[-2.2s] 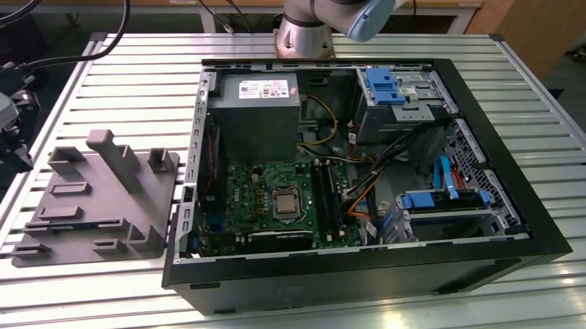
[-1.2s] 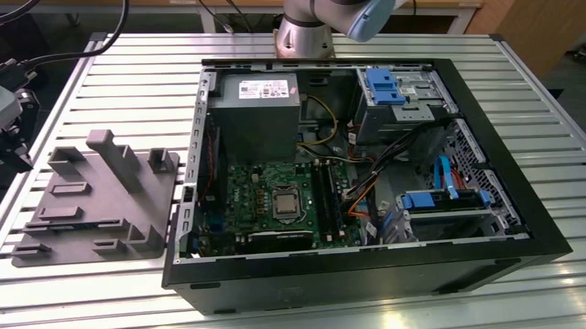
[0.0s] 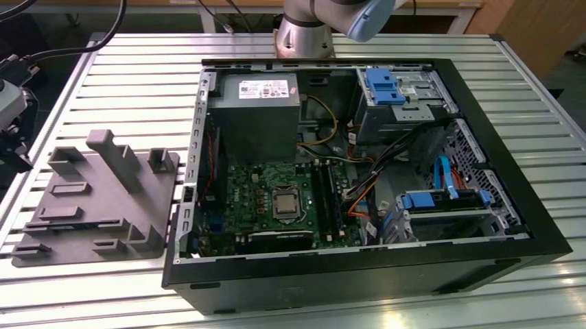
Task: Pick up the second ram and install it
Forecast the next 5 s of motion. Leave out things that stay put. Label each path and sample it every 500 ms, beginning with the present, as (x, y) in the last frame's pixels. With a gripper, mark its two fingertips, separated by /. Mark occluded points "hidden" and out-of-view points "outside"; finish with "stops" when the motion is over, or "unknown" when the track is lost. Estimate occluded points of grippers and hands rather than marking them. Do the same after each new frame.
gripper: (27, 171)/(26, 172) (27, 171)/(26, 172) (26, 171)/(26, 172) (26, 172)/(26, 172) (26, 172)/(26, 172) (27, 172)/(26, 172) (28, 173)/(28, 173) (30, 176)/(30, 176) (32, 178)/(32, 178) stops

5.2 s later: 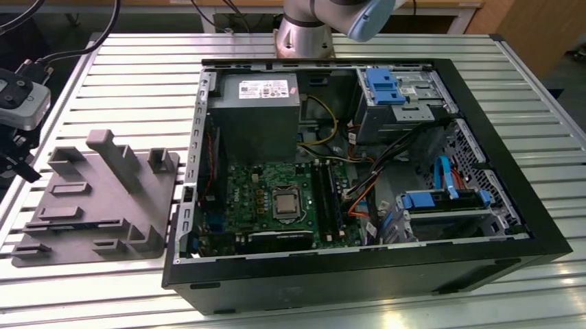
gripper: (34, 182)/(34, 182) (34, 182)/(34, 182) (34, 183)/(34, 183) (34, 184)/(33, 184) (33, 186)/(33, 186) (33, 188)/(32, 188) (32, 190)/(32, 190) stops

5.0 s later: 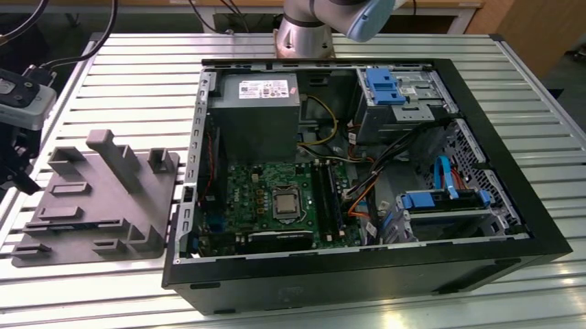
gripper: (33, 194)/(32, 195) (34, 195)/(34, 196) (36, 197)/(36, 197) (40, 199)/(39, 199) (44, 202)/(44, 202) (46, 203)/(46, 204) (46, 203)/(46, 204) (48, 204)/(47, 205) (49, 205)/(49, 206) stops

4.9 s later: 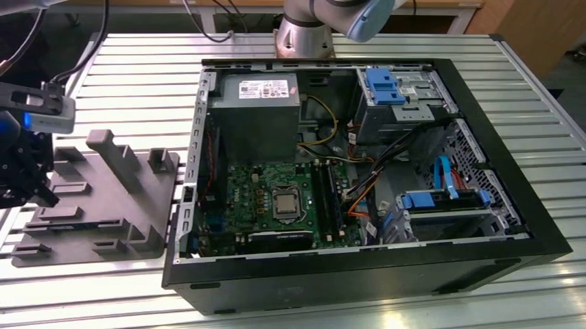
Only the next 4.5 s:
gripper: (52, 207)/(52, 208) (53, 208)/(53, 209) (55, 210)/(55, 210) (58, 212)/(57, 212) (60, 214)/(60, 214) (61, 215)/(61, 215) (63, 216)/(63, 217) (64, 218)/(64, 219) stops

